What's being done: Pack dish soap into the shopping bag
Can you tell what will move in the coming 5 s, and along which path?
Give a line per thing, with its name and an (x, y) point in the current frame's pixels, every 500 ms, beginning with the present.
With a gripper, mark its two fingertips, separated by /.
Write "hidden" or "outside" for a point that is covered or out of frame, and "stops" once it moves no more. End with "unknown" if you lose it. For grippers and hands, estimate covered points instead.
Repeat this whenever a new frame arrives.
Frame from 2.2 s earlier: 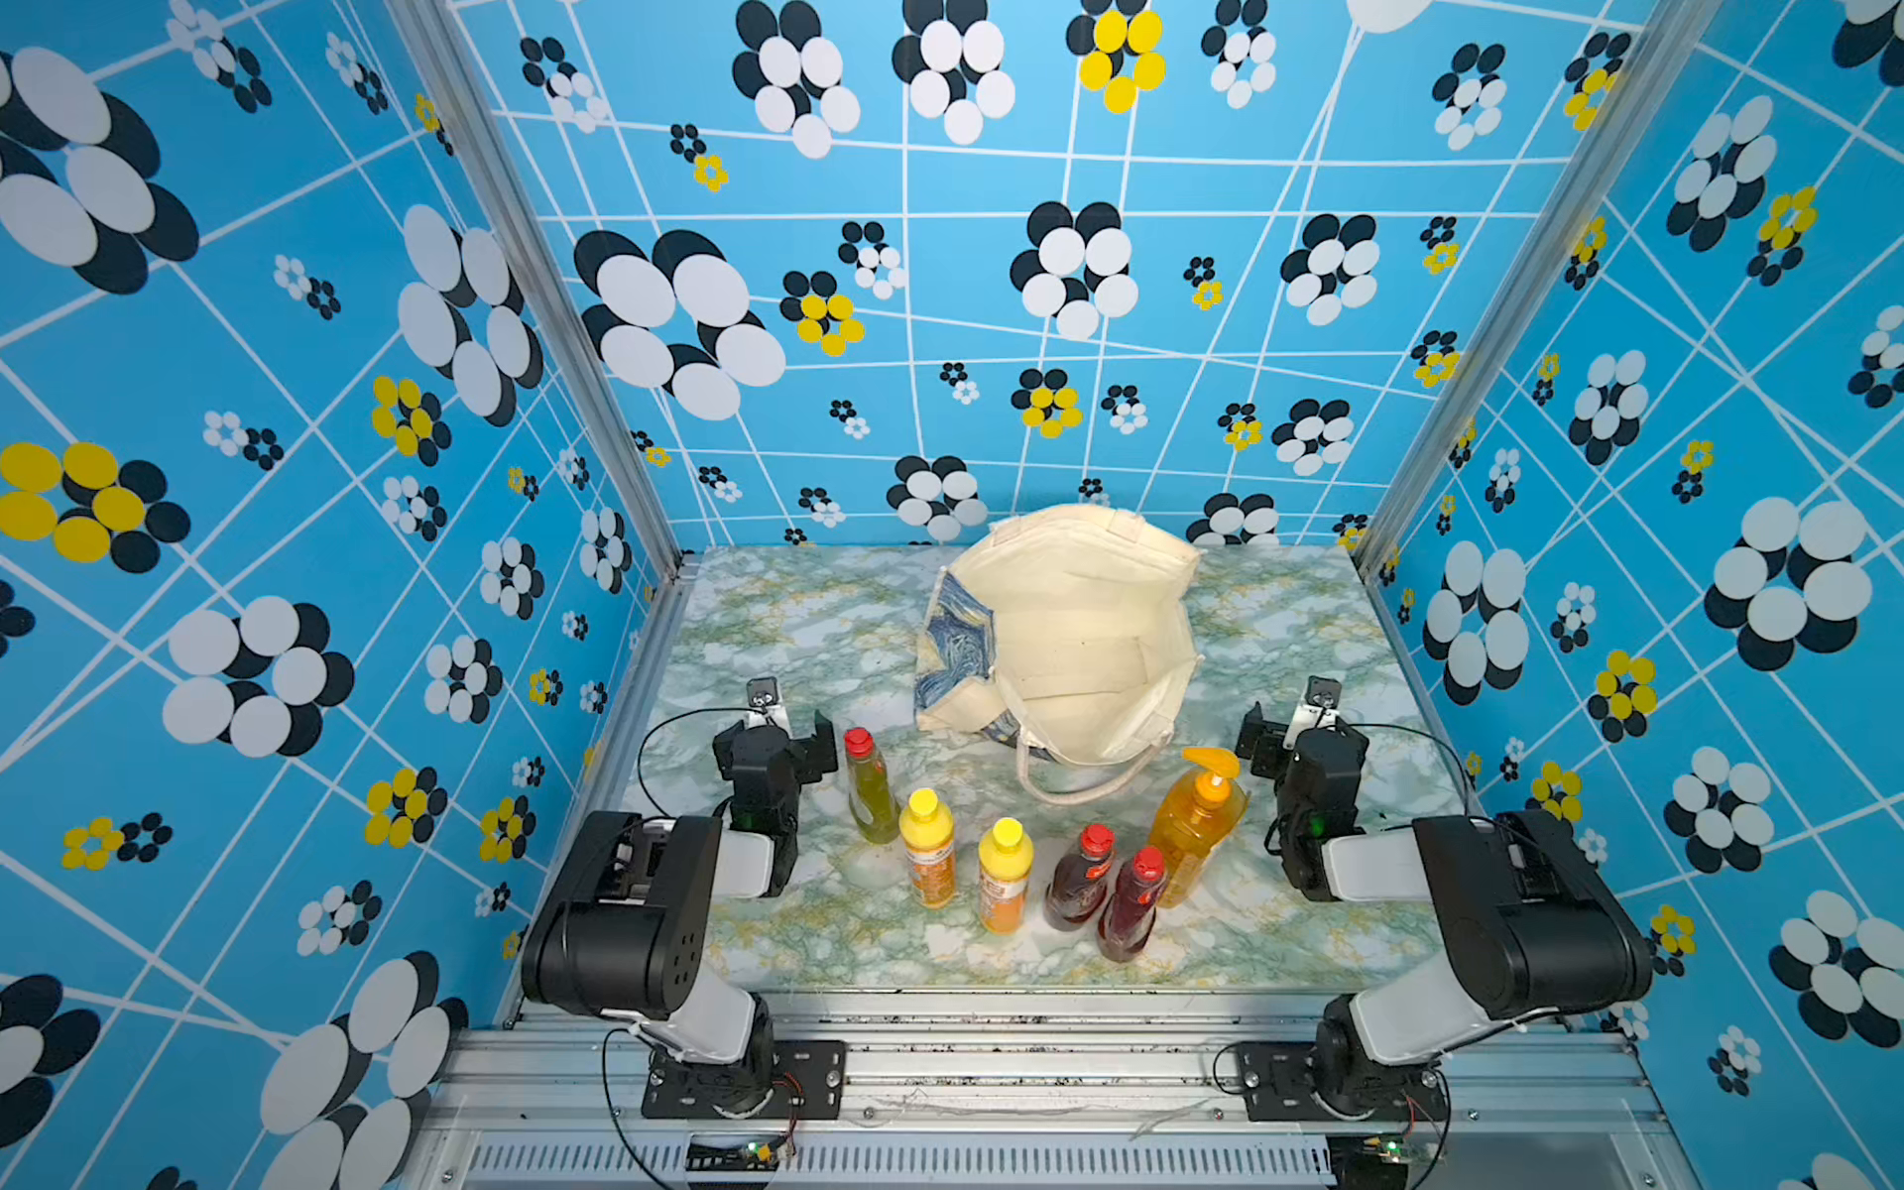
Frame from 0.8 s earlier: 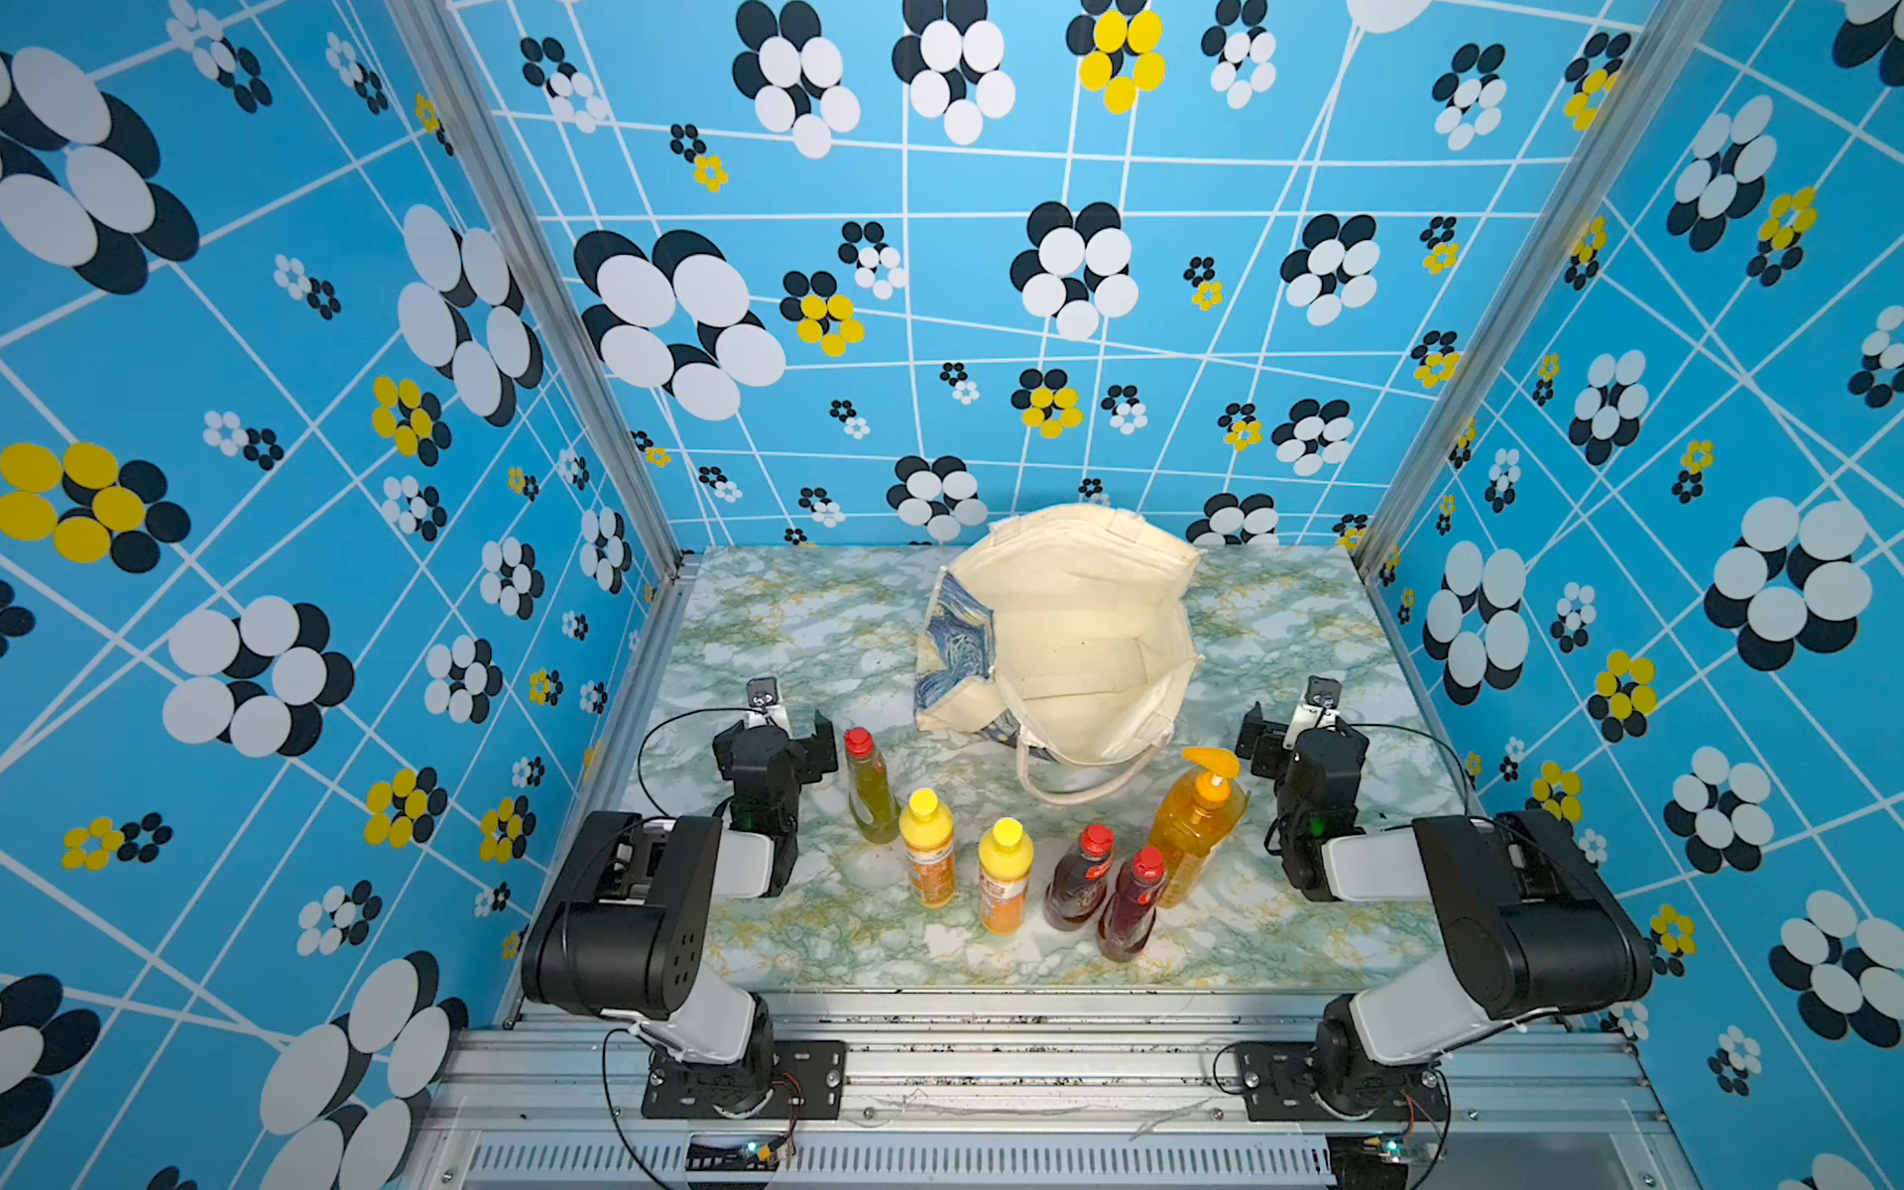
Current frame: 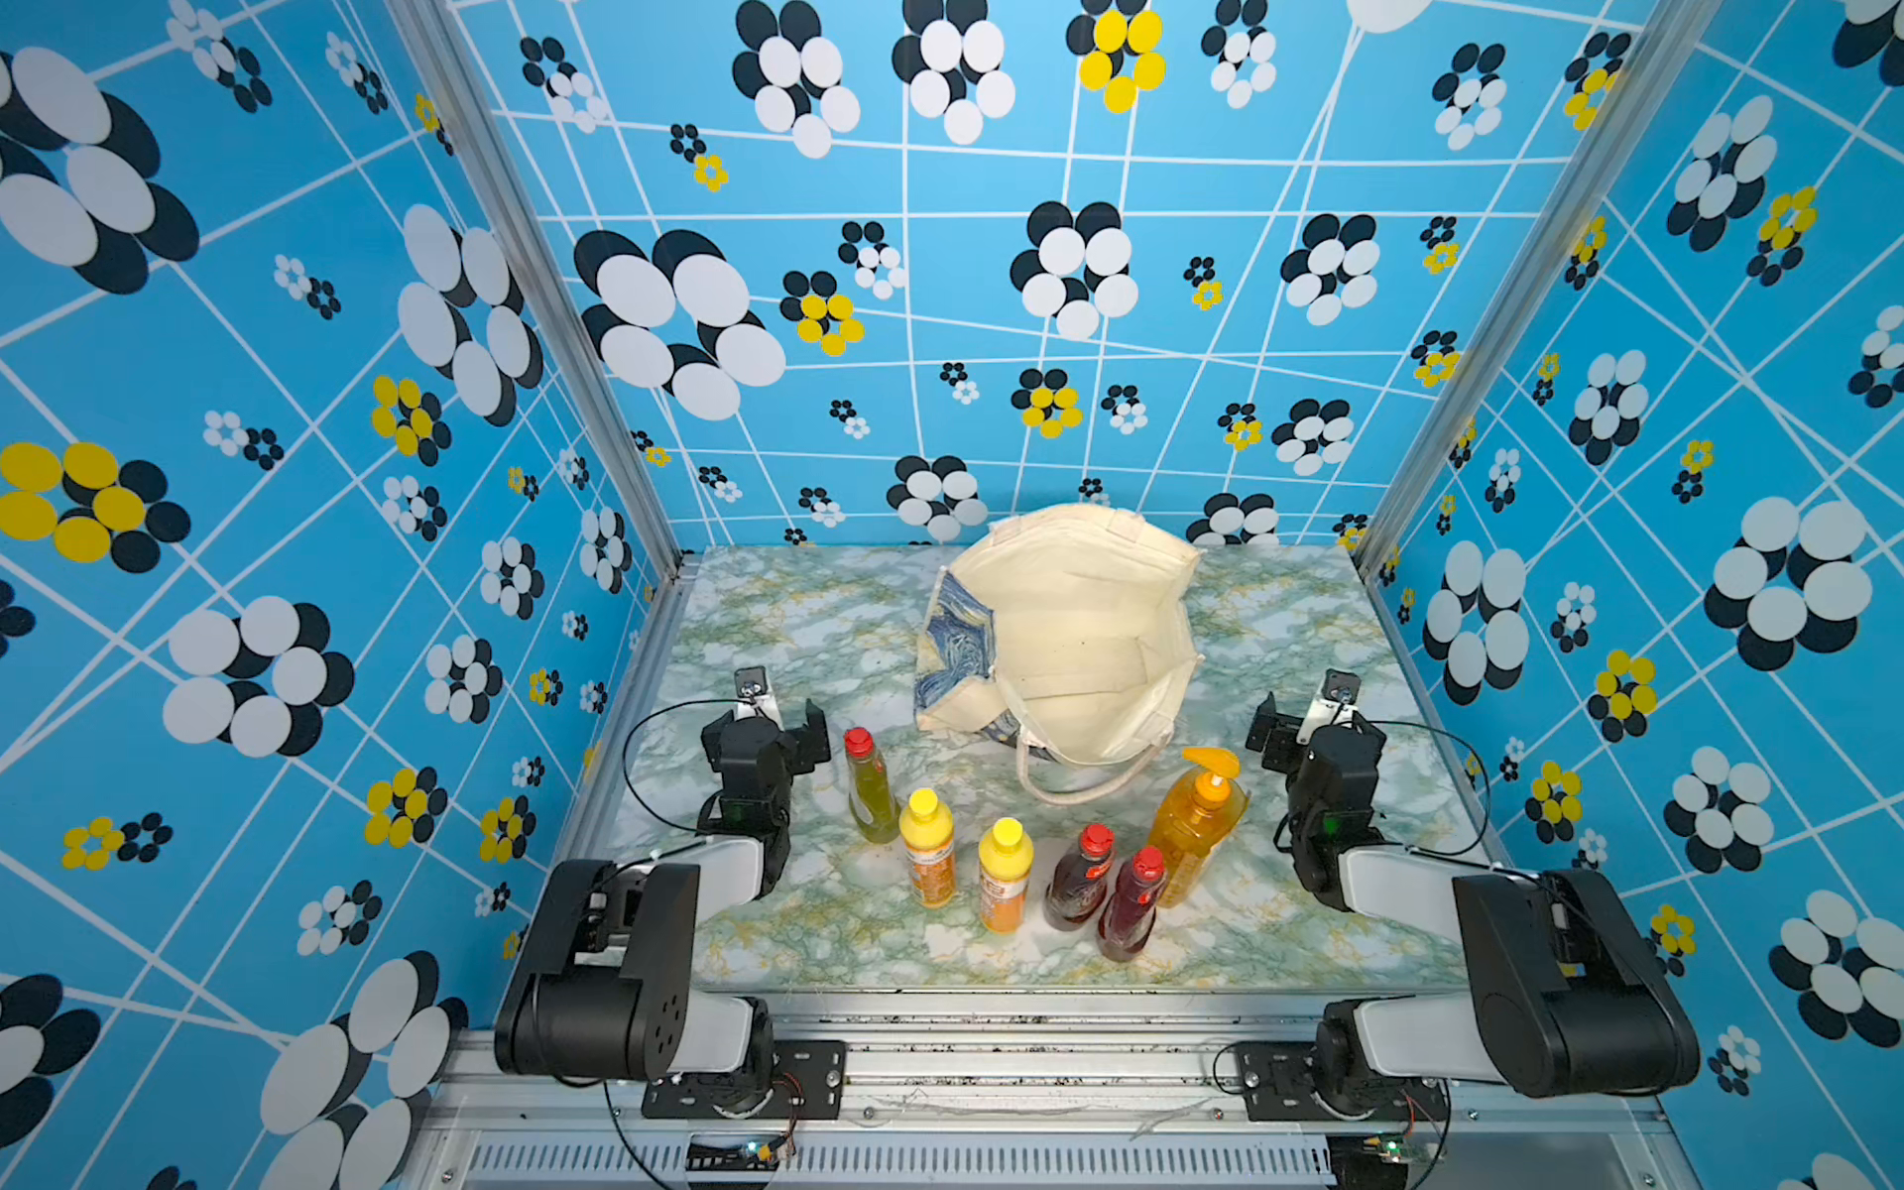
orange dish soap pump bottle: (1193, 824) (1193, 824) (1193, 824) (1193, 824) (1193, 824) (1194, 825) (1198, 829) (1209, 811) (1226, 756) (1238, 705) (1157, 643)
robot's left gripper: (737, 706)/(808, 697) (709, 679)/(785, 661) (655, 640)/(730, 600) (759, 592)/(831, 564) (893, 593)/(963, 588) (932, 639)/(994, 631) (953, 639)/(1013, 630) (969, 636)/(997, 633) (990, 640)/(991, 639) (1004, 637)/(1005, 637) (1028, 638)/(1029, 638)
robot's right gripper: (1271, 697)/(1349, 714) (1308, 671)/(1391, 699) (1336, 674)/(1425, 711) (1258, 700)/(1348, 723) (1183, 748)/(1252, 730) (1173, 760)/(1218, 741) (1185, 765)/(1211, 754) (1199, 759)/(1220, 749) (1242, 668)/(1267, 658) (1222, 543)/(1248, 531) (1132, 468)/(1154, 453)

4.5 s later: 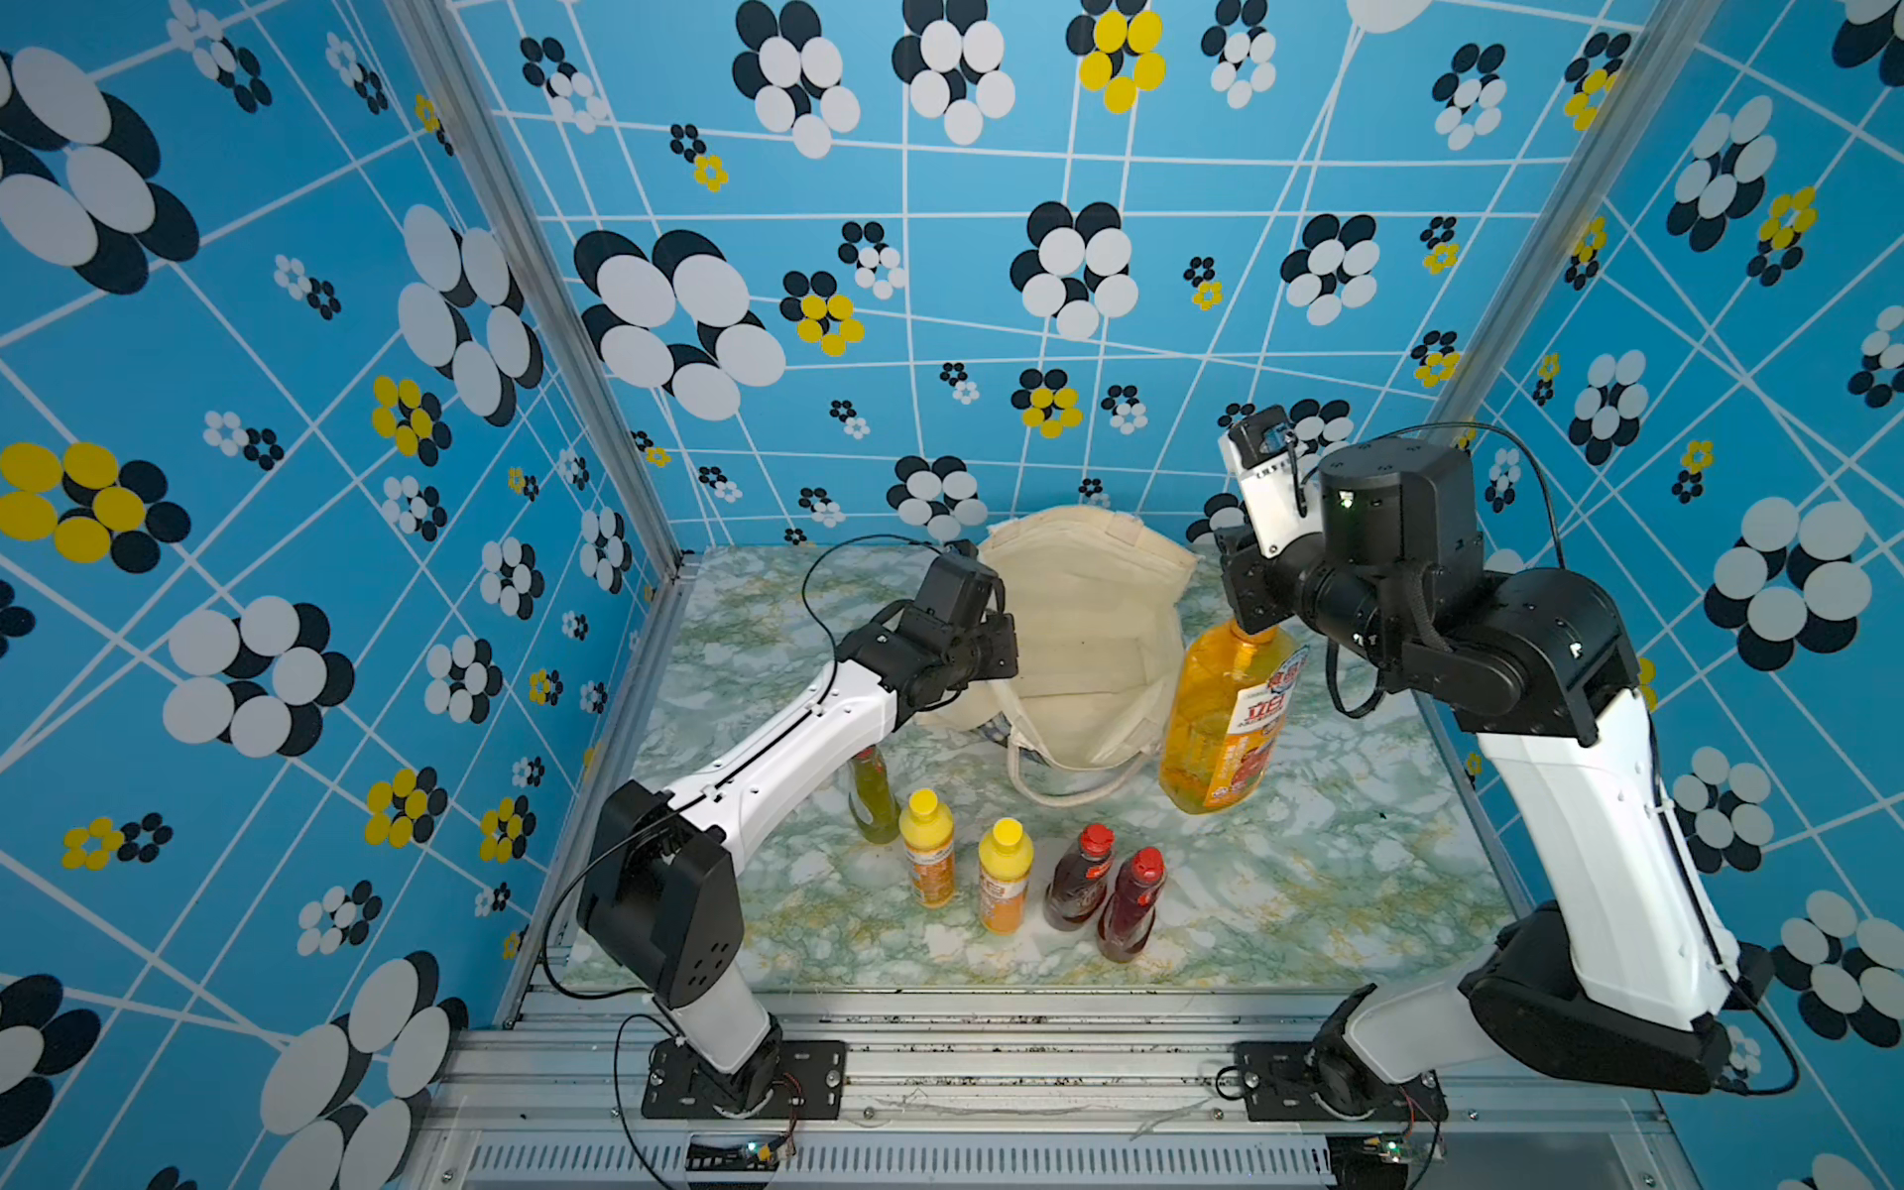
orange dish soap pump bottle: (1229, 696) (1152, 639) (1136, 633) (1163, 659) (1184, 662) (1188, 664) (1155, 670) (1123, 662) (1123, 663) (1154, 665) (1144, 683)
robot's left gripper: (1005, 637)/(1006, 637) (1029, 638)/(1031, 638) (1028, 639)/(1029, 639) (999, 626)/(1000, 626) (974, 616)/(975, 616) (959, 610)/(961, 610) (958, 611)/(959, 611) (965, 614)/(966, 614) (940, 603)/(941, 602) stops
robot's right gripper: (1217, 535)/(1243, 522) (1125, 467)/(1147, 452) (1123, 490)/(1138, 477) (1141, 571)/(1150, 557) (1173, 562)/(1181, 548) (1179, 570)/(1186, 558) (1166, 564)/(1170, 557) (1110, 521)/(1113, 516) (1128, 550)/(1129, 547) (1131, 562)/(1132, 557) (1109, 606)/(1120, 575)

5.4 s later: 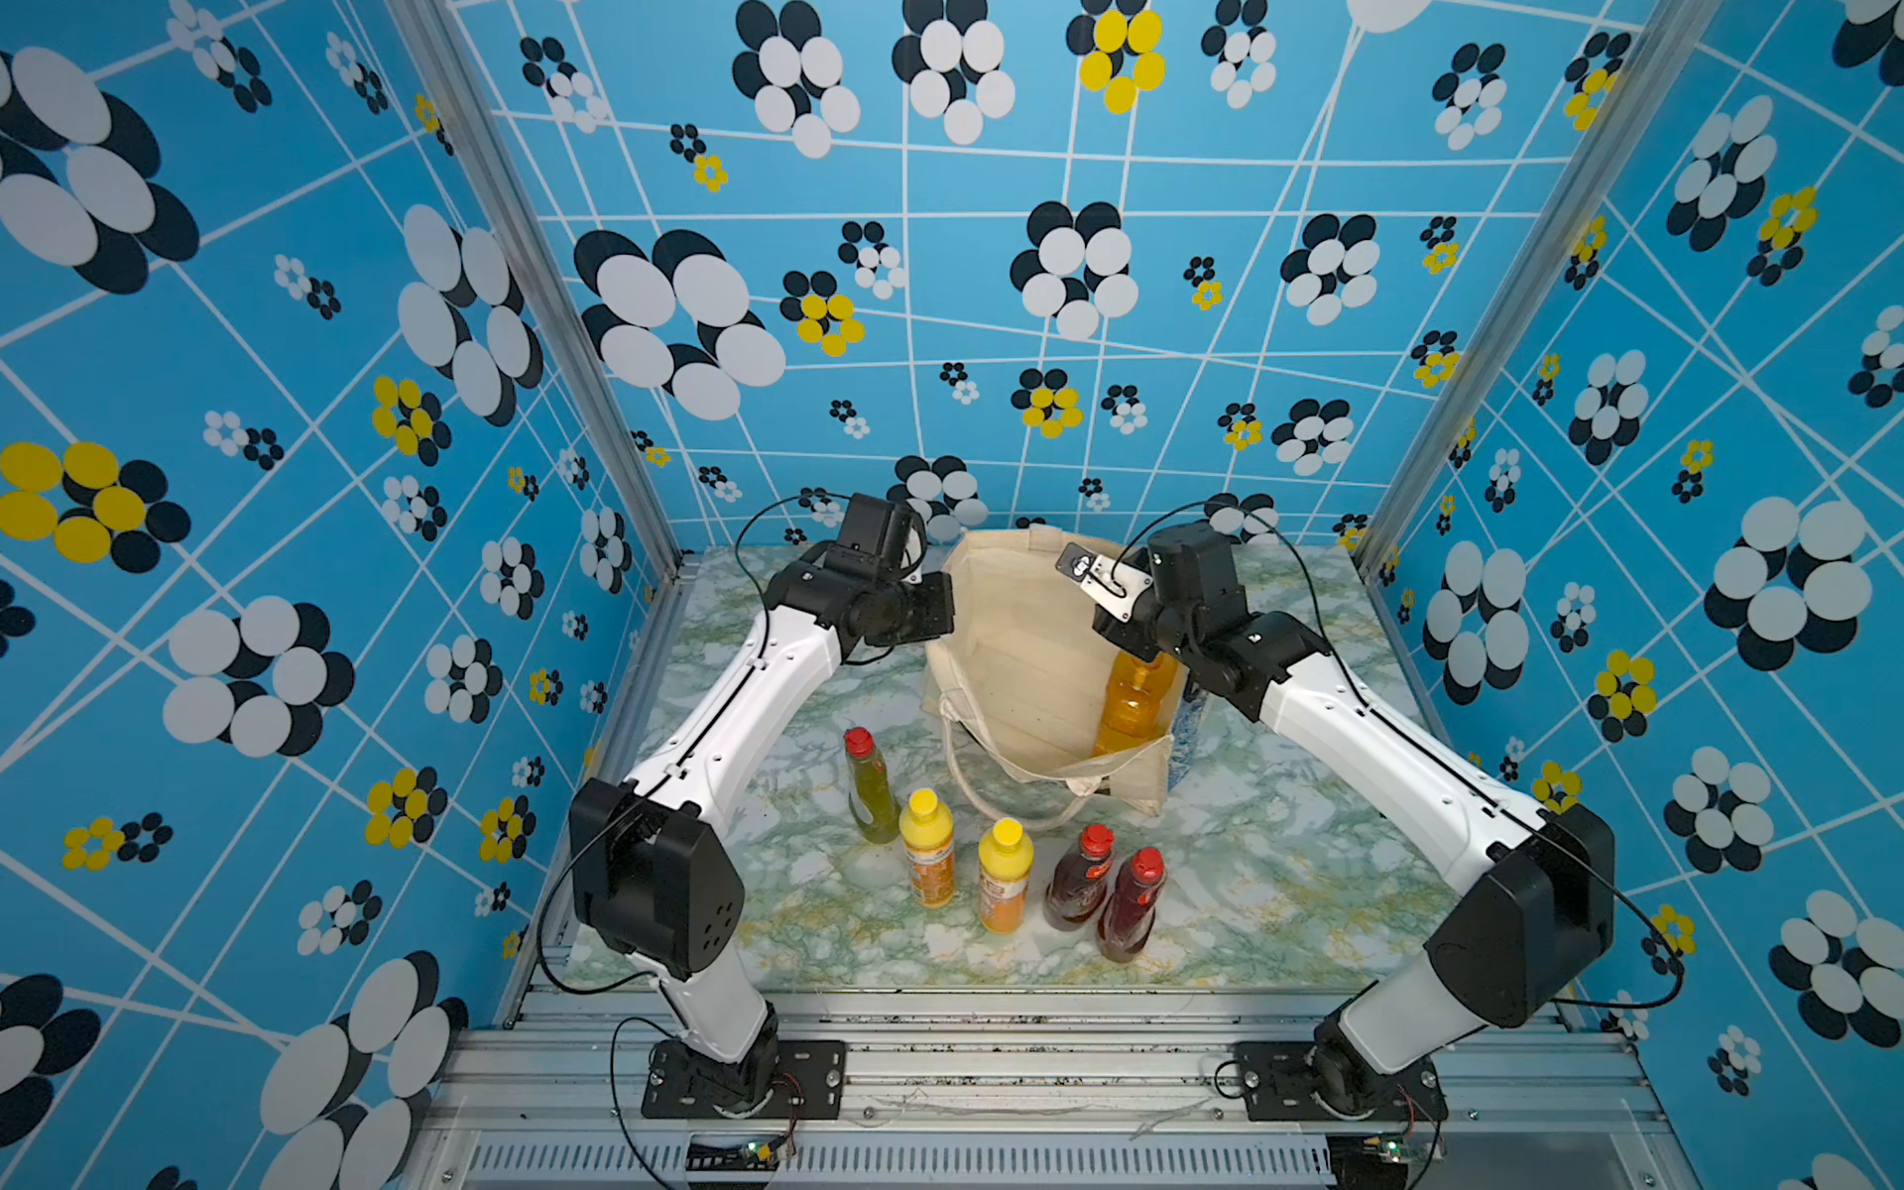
orange dish soap pump bottle: (1136, 696) (1125, 693) (1125, 694) (1125, 701) (1125, 707) (1131, 709) (1157, 700) (1155, 681) (1154, 666) stops
robot's left gripper: (950, 608)/(951, 608) (953, 608)/(954, 608) (953, 609)/(955, 609) (955, 609)/(956, 609) (957, 609)/(958, 609) (952, 607)/(954, 607) (920, 609)/(921, 608) (904, 607)/(906, 607) (908, 625)/(910, 624) (914, 636)/(930, 629) (906, 621)/(954, 608)
robot's right gripper: (1100, 605)/(1125, 564) (1127, 548)/(1177, 531) (1128, 621)/(1174, 622) (1110, 641)/(1155, 642) (1108, 647)/(1153, 647) (1120, 643)/(1146, 642) (1147, 646)/(1173, 641) (1143, 636)/(1168, 629) (1137, 625)/(1162, 617) stops

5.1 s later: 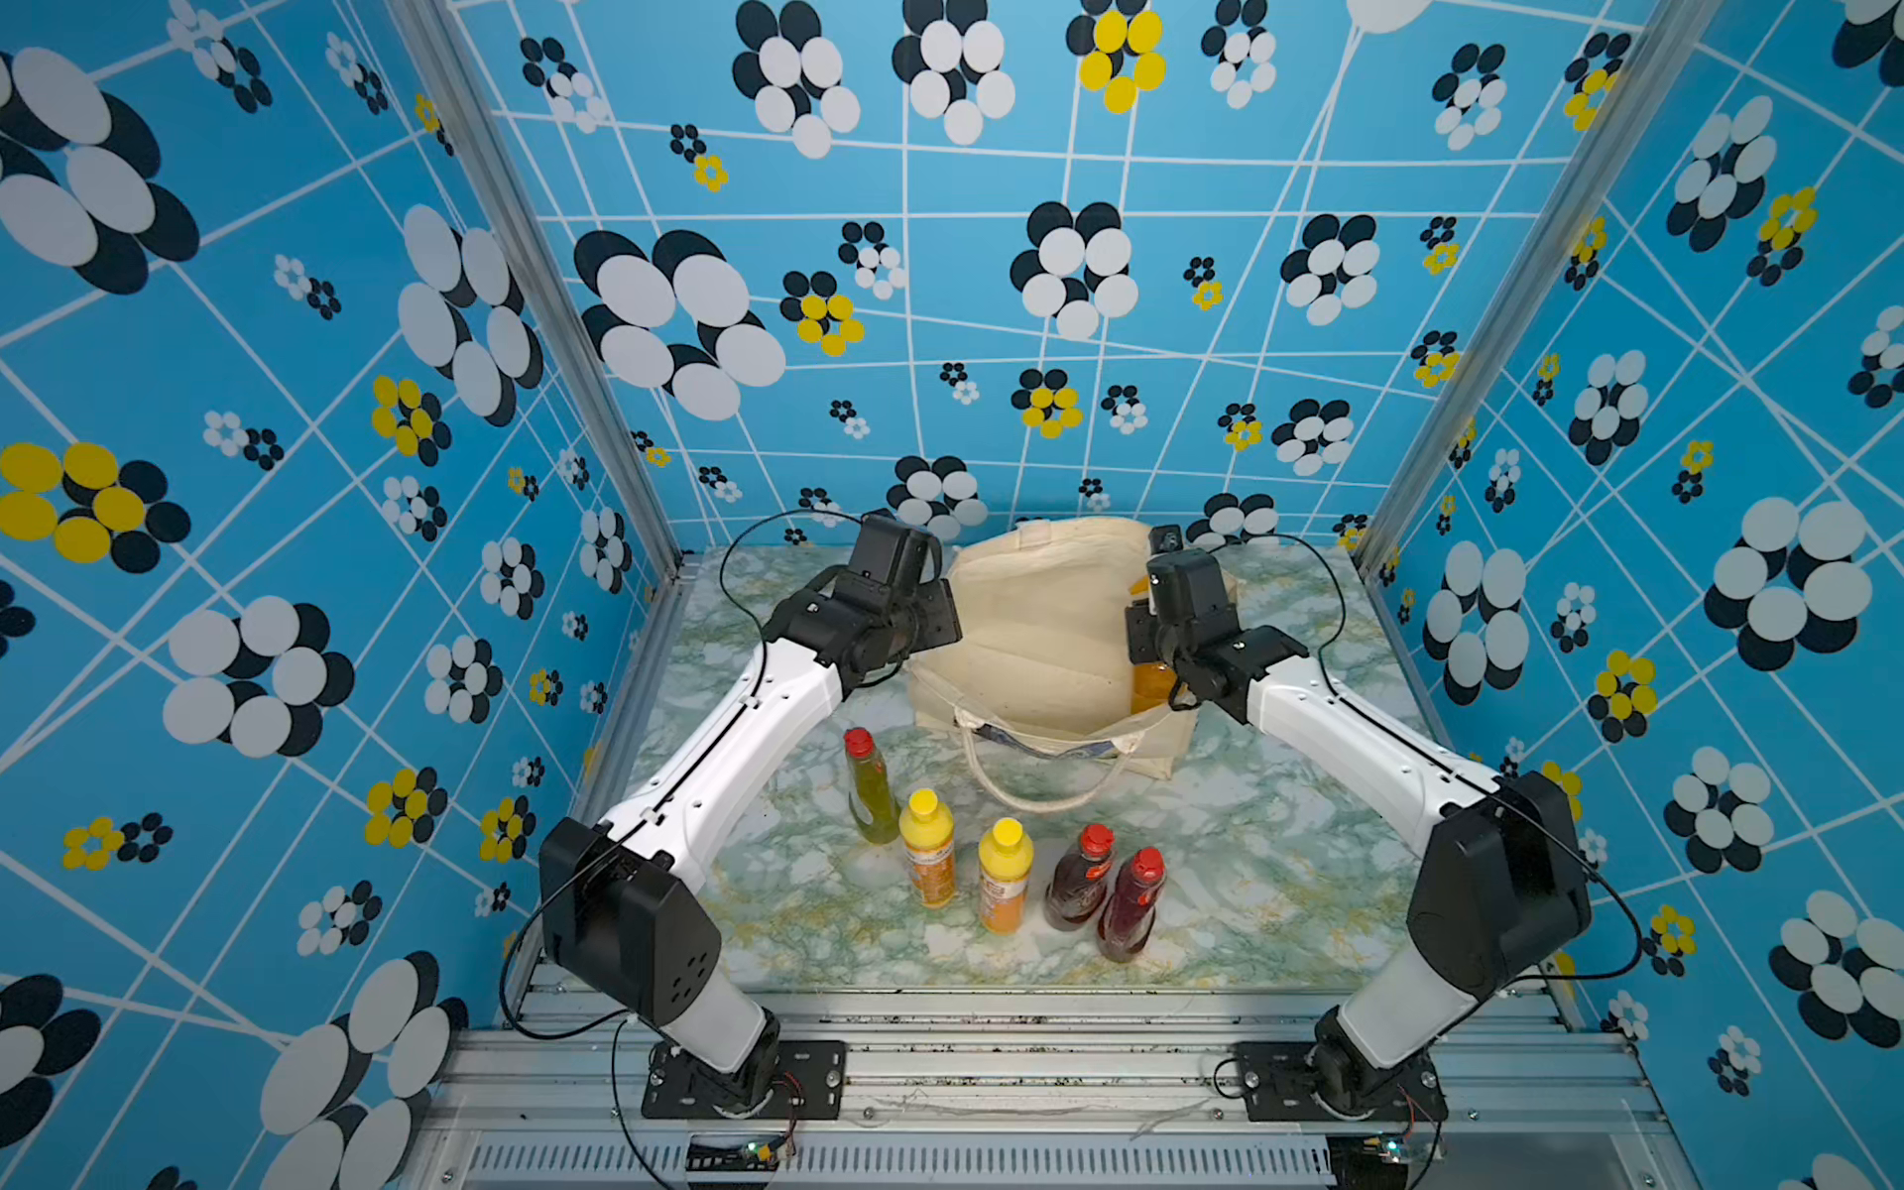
robot's left gripper: (910, 616)/(955, 605) (927, 616)/(945, 613) (940, 616)/(953, 614) (950, 613)/(954, 612) stops
robot's right gripper: (1140, 611)/(1165, 608) (1135, 615)/(1174, 610) (1134, 598)/(1195, 590) (1147, 582)/(1206, 576) (1146, 669)/(1213, 657) (1117, 822)/(1189, 800) (1123, 875)/(1190, 860) (1128, 891)/(1189, 876) (1133, 892)/(1186, 875) (1156, 890)/(1202, 873) (1149, 859)/(1198, 847)

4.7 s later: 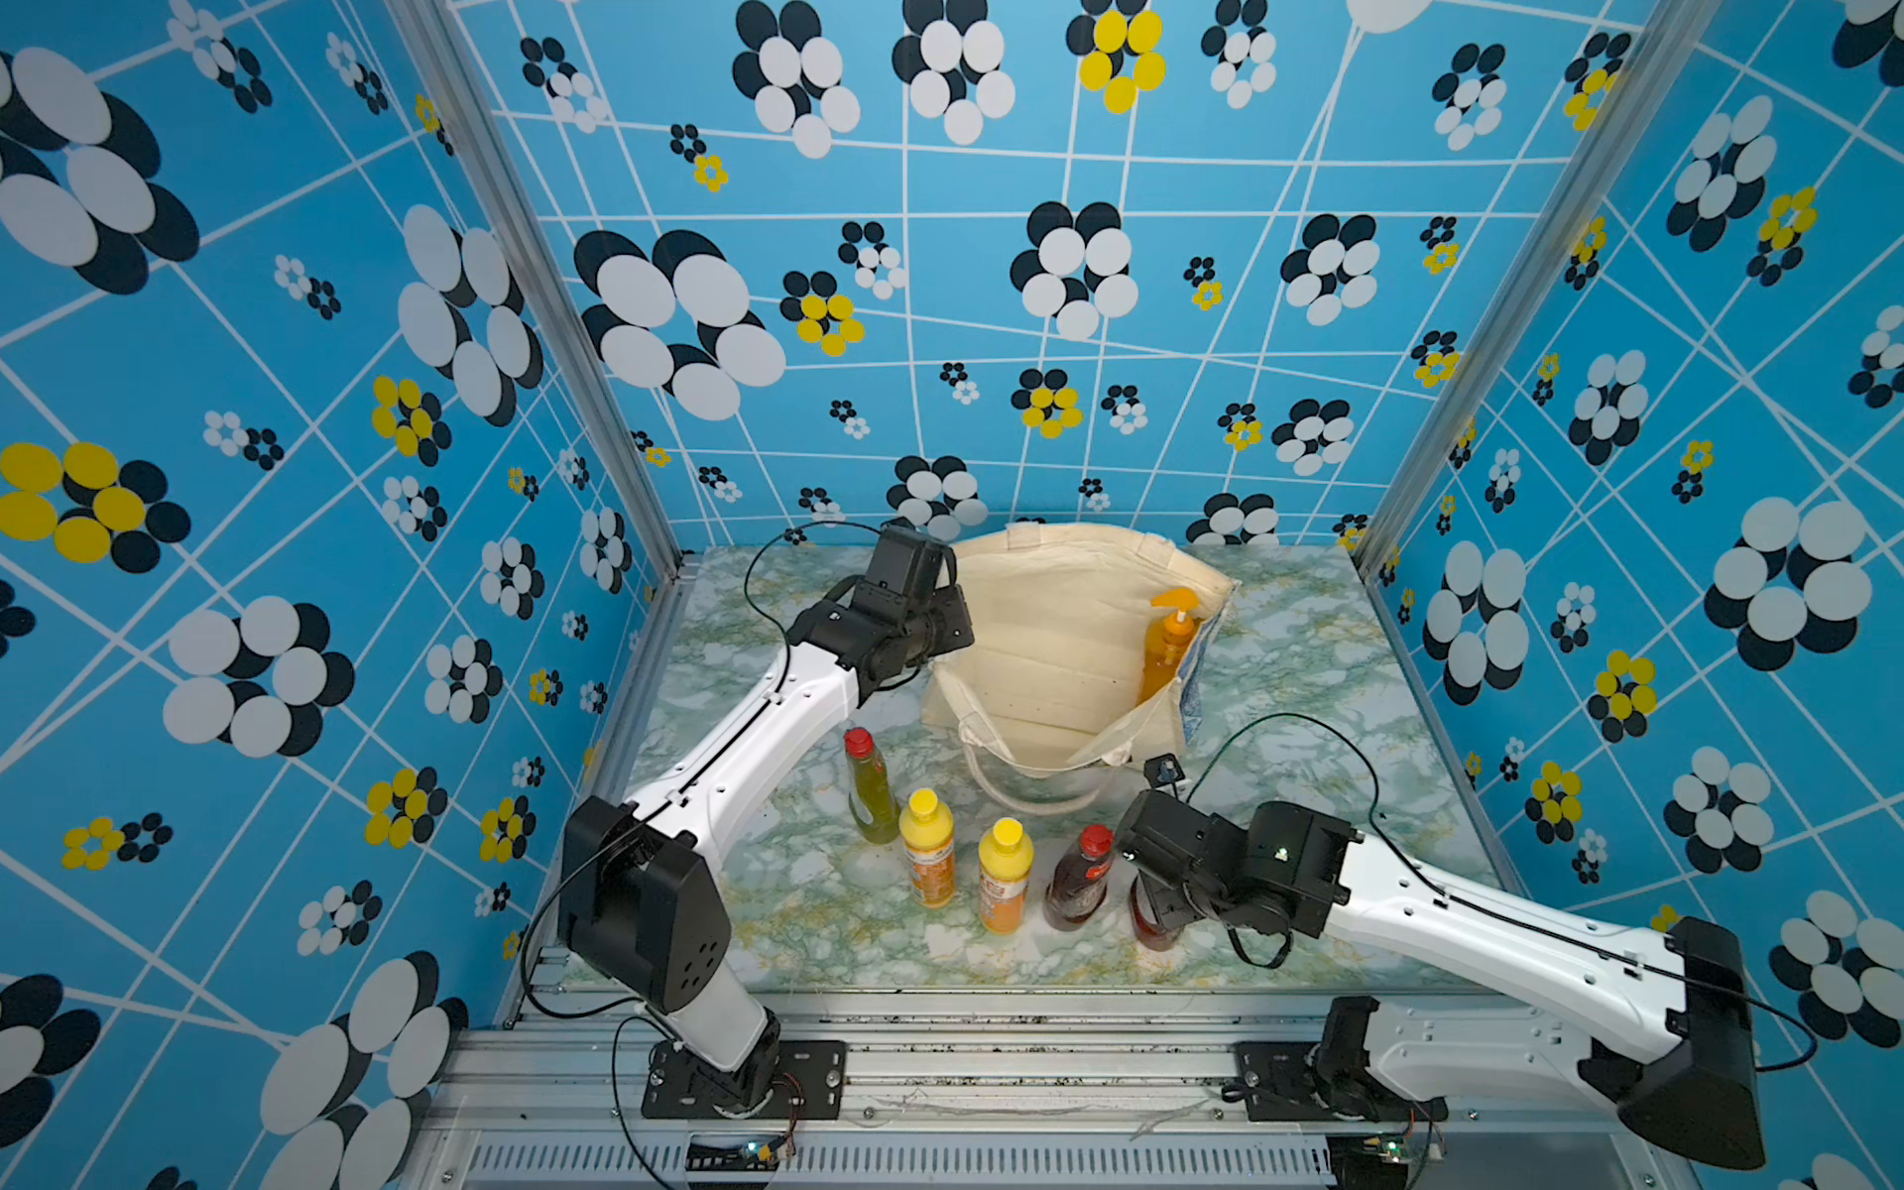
red dish soap bottle: (1160, 895) (1163, 892) (1169, 886) (1169, 883) (1171, 879) (1174, 878) (1189, 808) (1181, 671) (1121, 635) (1093, 670) (1094, 687)
robot's right gripper: (1153, 878)/(1201, 862) (1149, 864)/(1198, 852) (1150, 860)/(1209, 844) (1145, 857)/(1202, 836) (1147, 856)/(1190, 840) (1156, 851)/(1185, 840) (1179, 802)/(1211, 792) (1179, 629)/(1220, 619) (1087, 576)/(1123, 565) (1063, 634)/(1092, 626) (1077, 651)/(1105, 648)

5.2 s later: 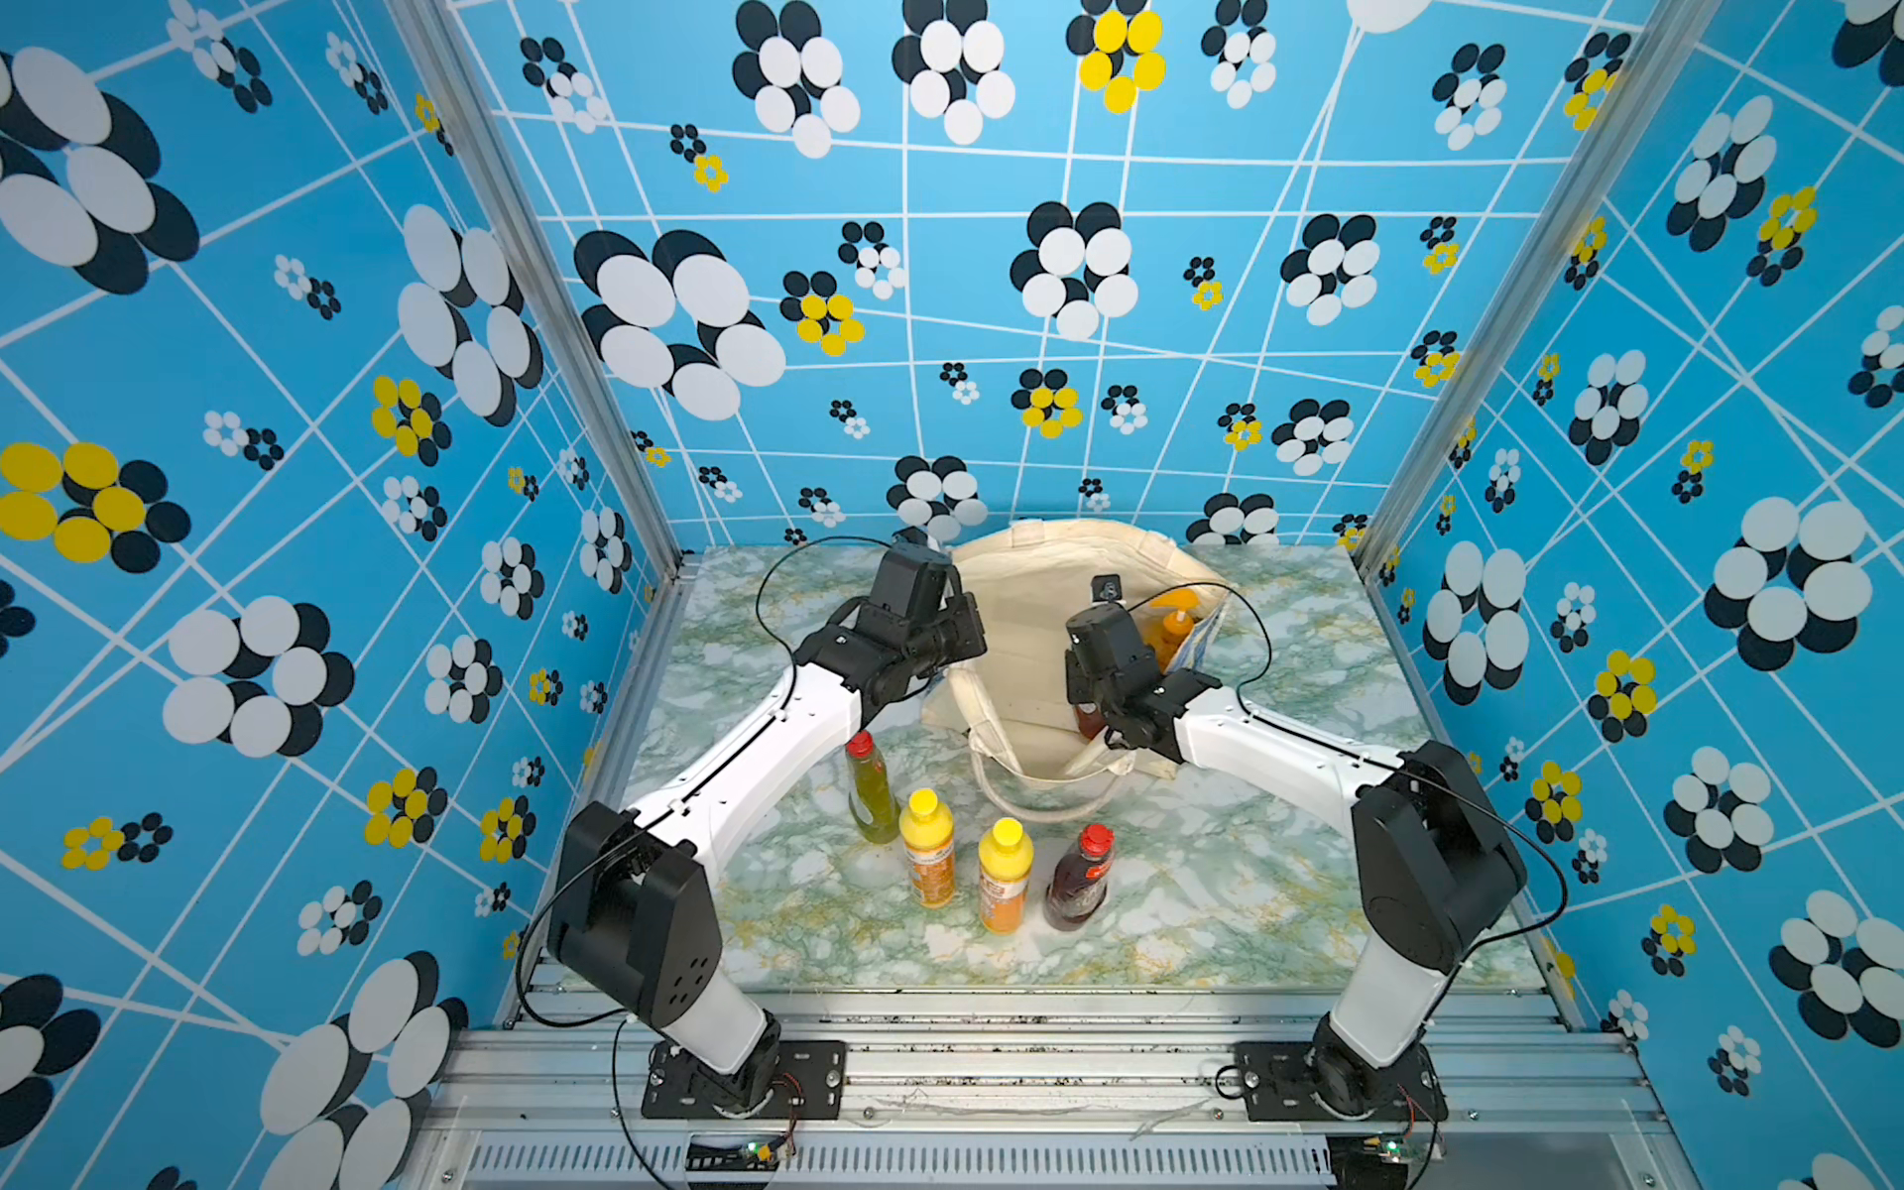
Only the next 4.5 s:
robot's right gripper: (1083, 651)/(1111, 649) (1098, 651)/(1127, 651) (1097, 660)/(1125, 661) (1087, 652)/(1129, 653) (1091, 641)/(1135, 644) (1101, 634)/(1143, 637) (1104, 619)/(1153, 622) (1104, 659)/(1161, 655) (1068, 793)/(1140, 782) (1057, 838)/(1127, 826)

